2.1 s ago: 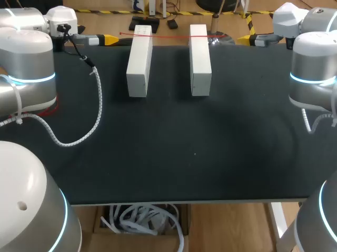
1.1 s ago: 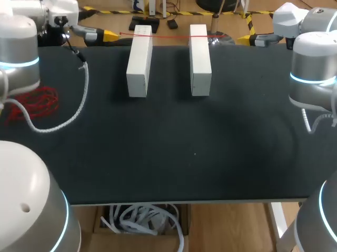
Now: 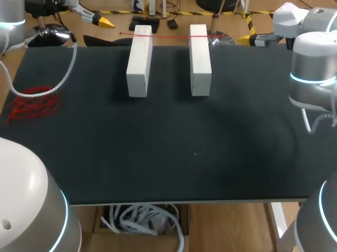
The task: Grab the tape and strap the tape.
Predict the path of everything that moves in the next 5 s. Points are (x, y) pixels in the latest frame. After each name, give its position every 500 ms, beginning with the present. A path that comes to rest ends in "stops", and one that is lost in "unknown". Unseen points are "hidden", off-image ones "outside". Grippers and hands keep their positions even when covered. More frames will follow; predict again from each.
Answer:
robot's left gripper: (115, 4) outside (119, 10) (122, 18) (120, 26) (118, 29) (120, 30) (119, 32) (120, 31) (120, 31) (123, 29)

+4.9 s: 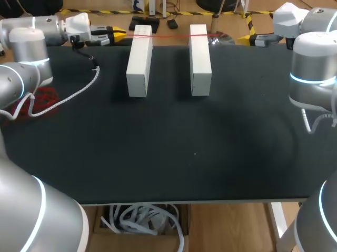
red plastic tie strap: (174, 36) (177, 33) (176, 26) (175, 26) (180, 19) (185, 11) (184, 18) (184, 19) (184, 17) (184, 25) (184, 35)
robot's left gripper: (122, 31) (124, 23) (123, 14) (121, 7) (122, 2) outside (119, 4) (118, 2) (119, 4) (121, 5) (118, 14)

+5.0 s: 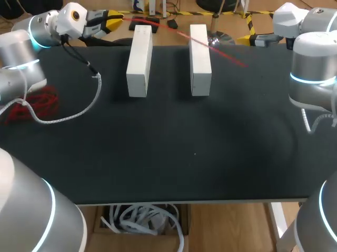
red plastic tie strap: (184, 35) (189, 34) (190, 31) (188, 24) (187, 17) (186, 13) (189, 11) stops
robot's left gripper: (118, 14) (118, 17) (117, 16) (115, 12) (114, 7) (113, 3) stops
robot's right gripper: (254, 28) (254, 28) (254, 28) (254, 28) (254, 28) (254, 28) (254, 28) (254, 28) (253, 38) (244, 52) (231, 68)

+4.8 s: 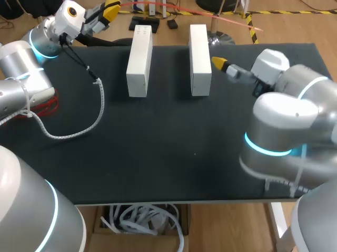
robot's right gripper: (233, 64) (230, 69) (224, 73) (223, 74) (224, 63) (230, 48) (236, 27) (240, 21) (239, 20) (237, 20) (236, 22)

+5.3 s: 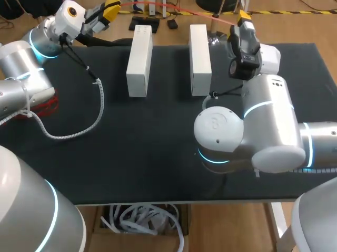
red plastic tie strap: (191, 11) (191, 9) (191, 7) (191, 4) (192, 2) (196, 1) (200, 1) stops
robot's left gripper: (114, 1) (114, 1) (117, 4) outside outside outside outside outside outside stops

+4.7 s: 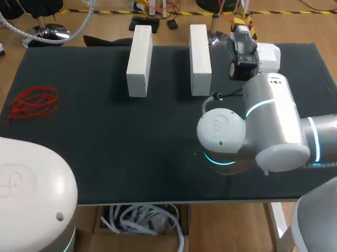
red plastic tie strap: (201, 1) (203, 1) (200, 13) (197, 24) (194, 33) (190, 37) (188, 39) (186, 34) (185, 32) (182, 34) (178, 34)
robot's right gripper: (234, 23) (241, 18) (246, 13) (243, 1) (237, 2) outside outside outside outside outside outside

